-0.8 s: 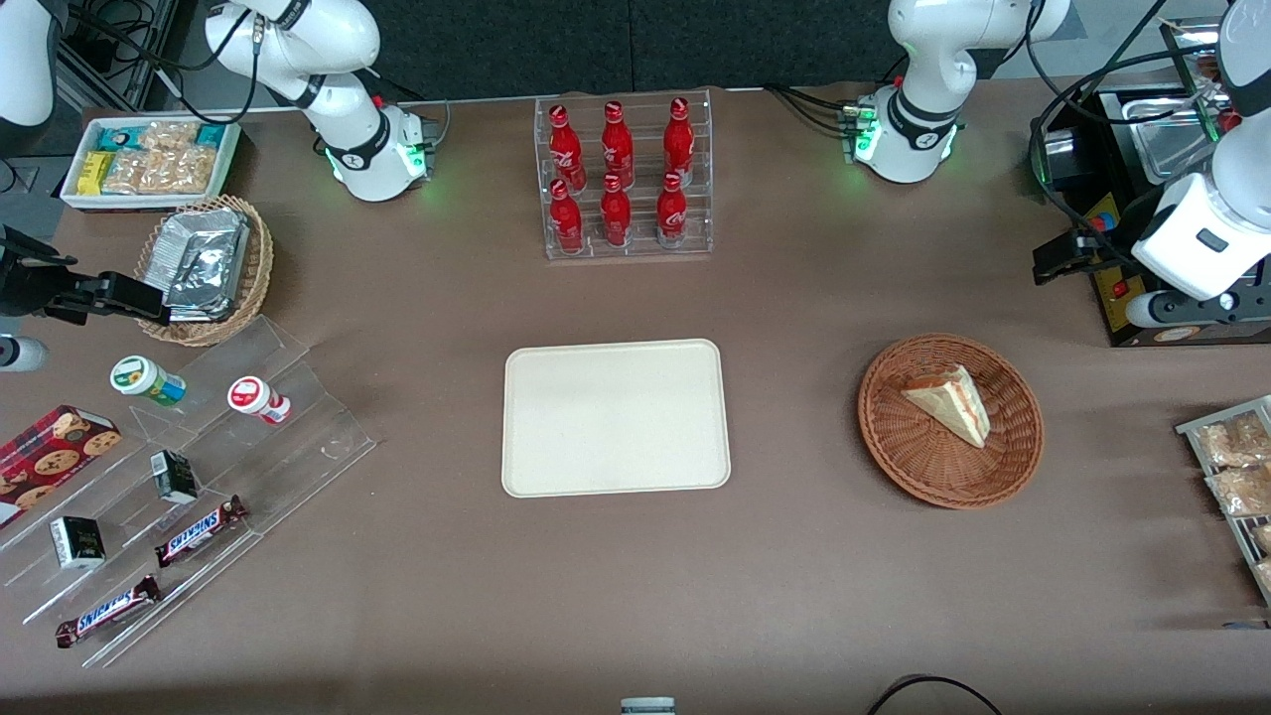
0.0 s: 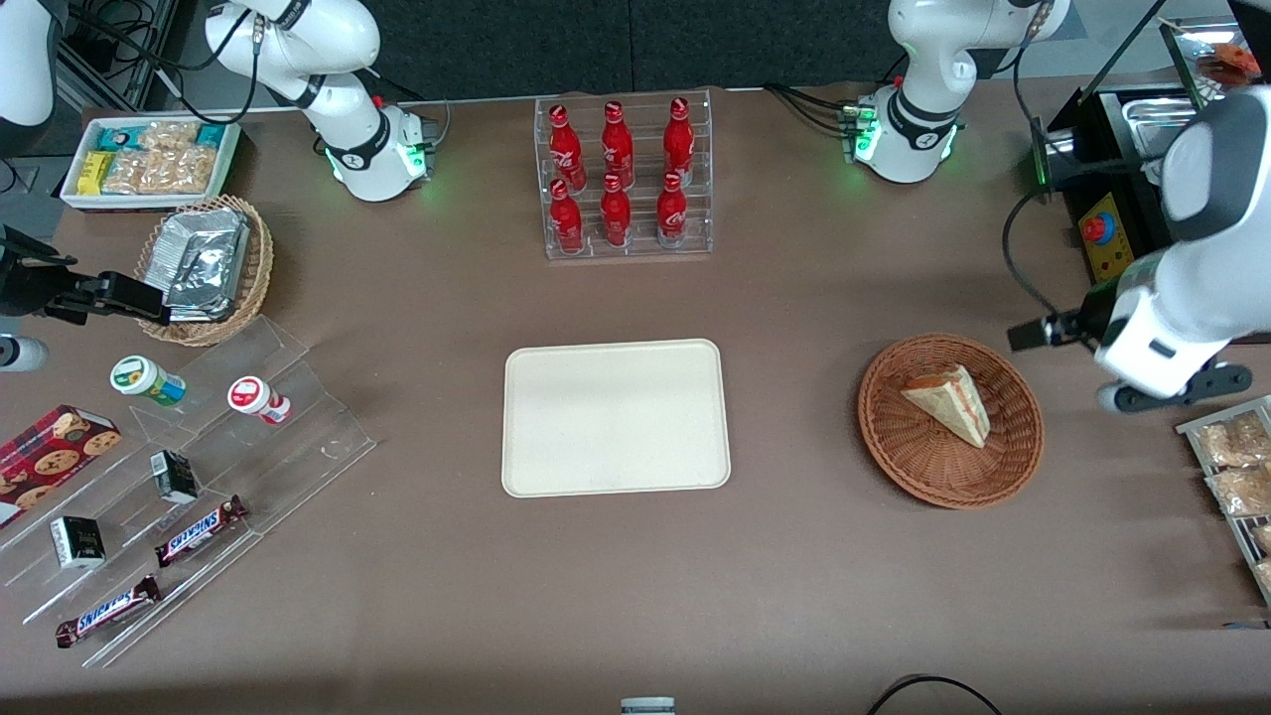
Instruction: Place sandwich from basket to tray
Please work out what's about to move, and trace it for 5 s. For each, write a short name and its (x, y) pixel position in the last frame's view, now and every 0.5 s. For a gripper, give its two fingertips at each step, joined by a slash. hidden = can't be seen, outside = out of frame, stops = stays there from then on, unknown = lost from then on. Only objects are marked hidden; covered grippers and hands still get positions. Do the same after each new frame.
triangular sandwich: (951, 403) (951, 403) (951, 403) (951, 403) (951, 403) (951, 403) (953, 403) (959, 399) (907, 386) (800, 383) (716, 392)
gripper: (1015, 341)/(1087, 326) (974, 404)/(1019, 363) (949, 412)/(982, 369) (946, 404)/(975, 362) (942, 408)/(968, 366) (941, 406)/(958, 375) (946, 399)/(952, 388) (963, 381)/(969, 374) (898, 358)/(906, 352) (789, 343)/(798, 339) (708, 362)/(717, 359)

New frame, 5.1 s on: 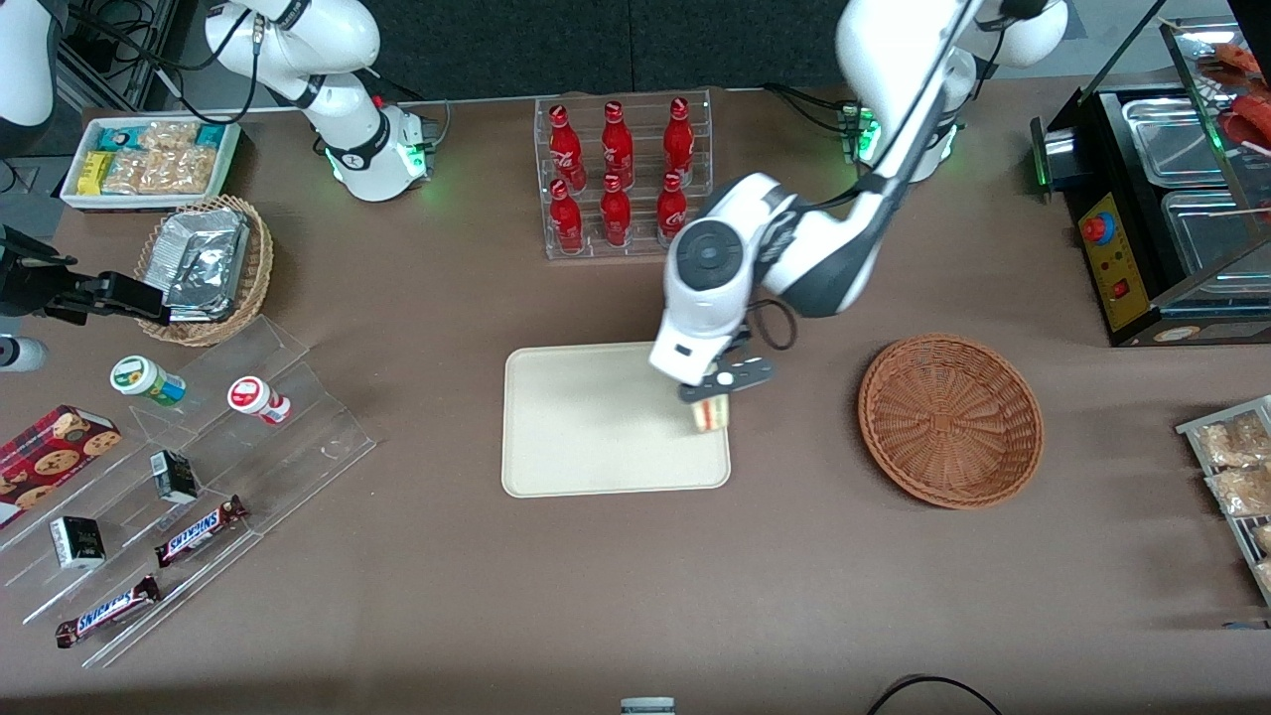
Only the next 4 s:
triangular sandwich: (705, 393) (650, 399) (643, 401) stops
gripper: (698, 363)/(706, 360) (642, 373)/(651, 371) (637, 379)/(645, 377) (632, 381)/(642, 378) (624, 390)/(673, 378) (748, 373)/(812, 347) (890, 317)/(966, 300) (997, 252)/(1078, 249) (1044, 203)/(1127, 207)

